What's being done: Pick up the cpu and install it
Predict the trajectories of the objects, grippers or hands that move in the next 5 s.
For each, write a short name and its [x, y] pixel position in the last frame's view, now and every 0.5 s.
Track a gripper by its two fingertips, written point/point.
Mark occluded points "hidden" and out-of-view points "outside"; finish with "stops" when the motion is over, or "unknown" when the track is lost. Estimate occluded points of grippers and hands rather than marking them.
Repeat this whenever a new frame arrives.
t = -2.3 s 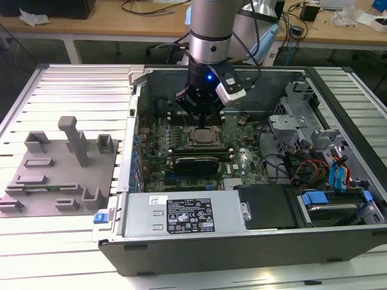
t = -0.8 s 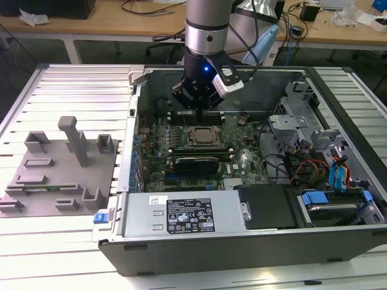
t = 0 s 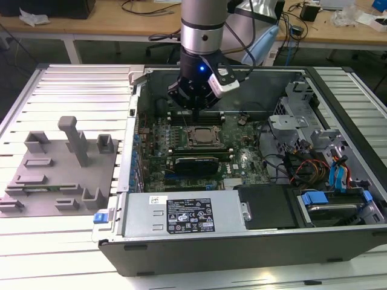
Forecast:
metal CPU socket lever: [184, 120] [184, 120] [184, 120] [184, 120] [184, 120] [184, 120] [184, 120] [189, 120] [195, 121] [198, 121] [200, 121]
gripper: [195, 121]/[195, 121] [189, 121]/[189, 121] [180, 122]/[180, 122] [177, 120]/[176, 120] [175, 114]/[175, 114] [174, 111]/[174, 111] [177, 111]/[177, 111] [183, 112]/[183, 112] [188, 112]/[188, 112] stops

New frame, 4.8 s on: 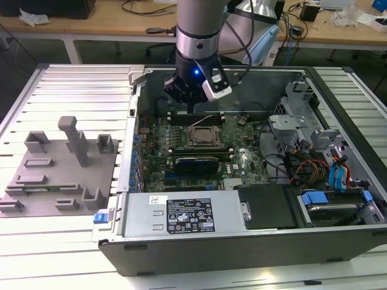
gripper: [190, 112]/[190, 112] [190, 114]/[190, 114] [190, 115]/[190, 115] [190, 115]/[190, 115] [190, 116]/[190, 116] [191, 117]/[191, 117] [192, 119]/[192, 119] [197, 120]/[197, 120] stops

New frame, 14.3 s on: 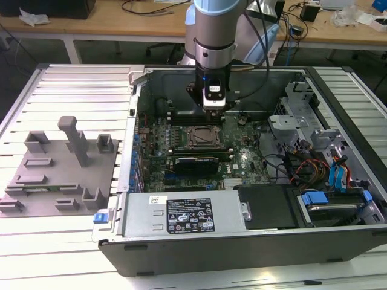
gripper: [210, 120]/[210, 120] [210, 119]/[210, 119] [209, 121]/[209, 121] [207, 125]/[207, 125] [207, 127]/[207, 127] [207, 127]/[207, 127] [207, 127]/[207, 127] [207, 128]/[206, 128] [207, 129]/[206, 129] [207, 131]/[207, 131] [207, 133]/[207, 133]

